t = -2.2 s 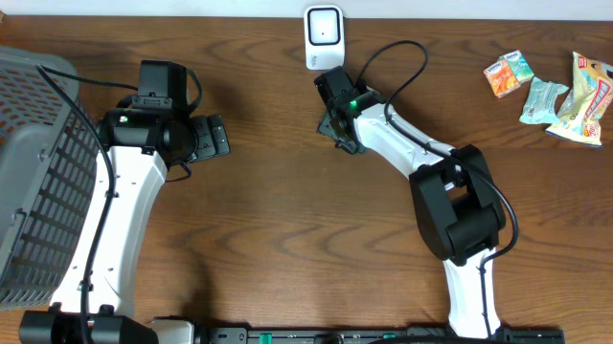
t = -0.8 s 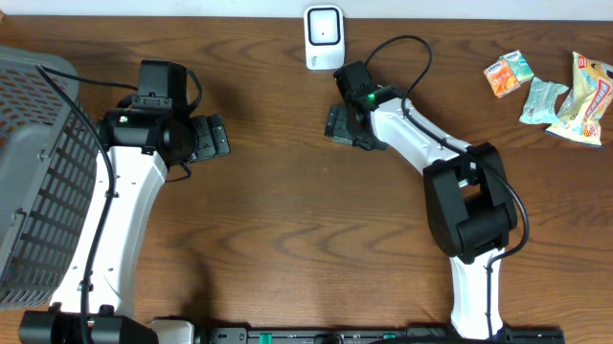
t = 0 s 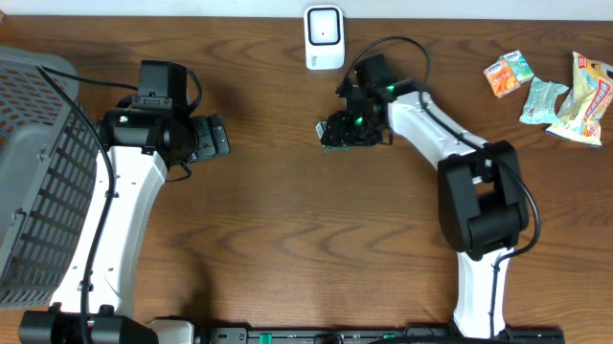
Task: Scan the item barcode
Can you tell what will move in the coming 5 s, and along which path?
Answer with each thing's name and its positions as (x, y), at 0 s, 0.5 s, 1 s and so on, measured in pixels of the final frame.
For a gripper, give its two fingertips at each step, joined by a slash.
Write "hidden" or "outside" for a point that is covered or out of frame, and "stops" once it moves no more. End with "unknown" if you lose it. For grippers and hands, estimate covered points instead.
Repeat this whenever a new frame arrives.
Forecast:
small dark green box with round white label: (331, 136) (320, 180) stops
robot's right gripper: (324, 140)/(342, 140) (326, 160)/(341, 155) (332, 170)/(361, 154) (316, 188)/(345, 156) (316, 194)/(339, 157) (315, 198)/(337, 162) (317, 195)/(332, 168) (317, 197)/(336, 167) (317, 197)/(333, 171) (314, 208)/(333, 176) (317, 201)/(330, 179)

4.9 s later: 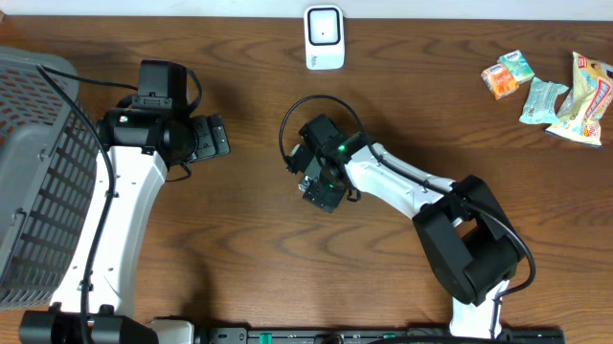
small dark green box with round white label: (317, 181) (315, 177) (309, 155) (337, 105) (342, 95) (342, 94) (337, 97) (329, 102) hidden (338, 15) (335, 14)
robot's right gripper: (316, 203)/(331, 178) (320, 201)/(332, 181) (311, 171)/(324, 156) (341, 117)/(344, 111) (343, 112)/(342, 106) (343, 112)/(342, 106) (343, 112)/(342, 106) (325, 119)/(340, 111) (332, 49)/(354, 35) (343, 20)/(359, 7) (338, 25)/(350, 11)

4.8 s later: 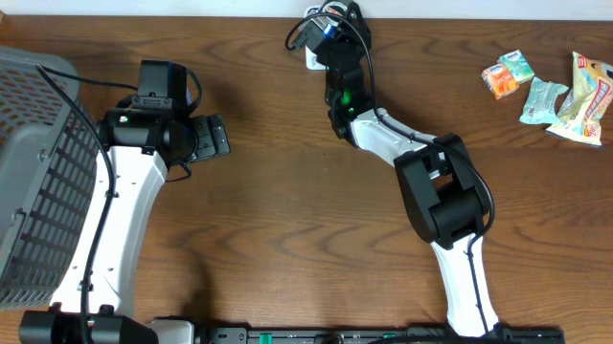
small dark green box with round white label: (333, 13) (337, 14) hidden (568, 75) (566, 75) hidden (566, 75) stops
robot's right gripper: (338, 21)/(352, 7) (343, 25)/(356, 9) (411, 11)/(429, 0) (538, 67)/(571, 60) (480, 70)/(524, 59) (488, 54)/(552, 62) (479, 159)/(541, 171) (456, 188)/(513, 199) (445, 178)/(499, 187) (441, 188)/(491, 192) (437, 193)/(487, 192)

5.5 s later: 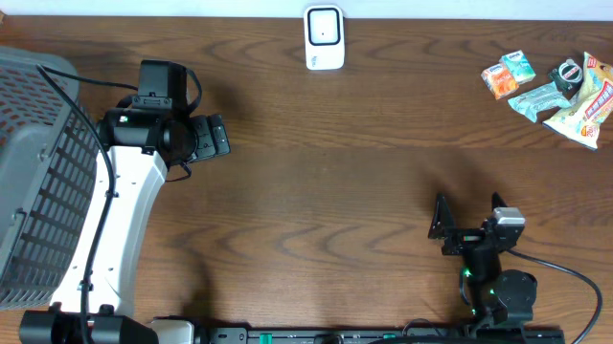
robot's left gripper: (169, 147)/(219, 139) (169, 147)/(219, 139) (169, 147)/(218, 139) (169, 147)/(219, 139) (169, 147)/(219, 139) (169, 147)/(219, 139) (159, 148)/(209, 143) (172, 179)/(220, 175) (175, 191)/(224, 193) (186, 194)/(233, 201) (167, 184)/(218, 188)

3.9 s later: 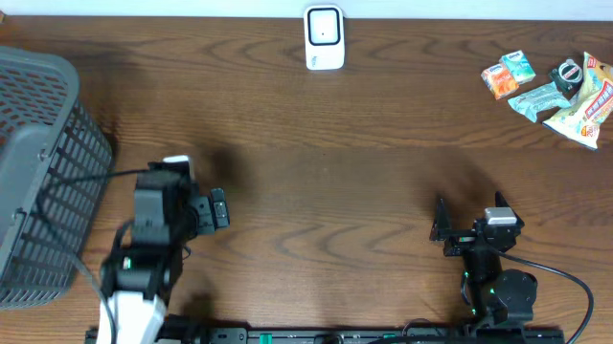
robot's left gripper: (172, 193)/(221, 192) (185, 197)/(232, 203) (171, 185)/(222, 190) (162, 193)/(213, 195) stops

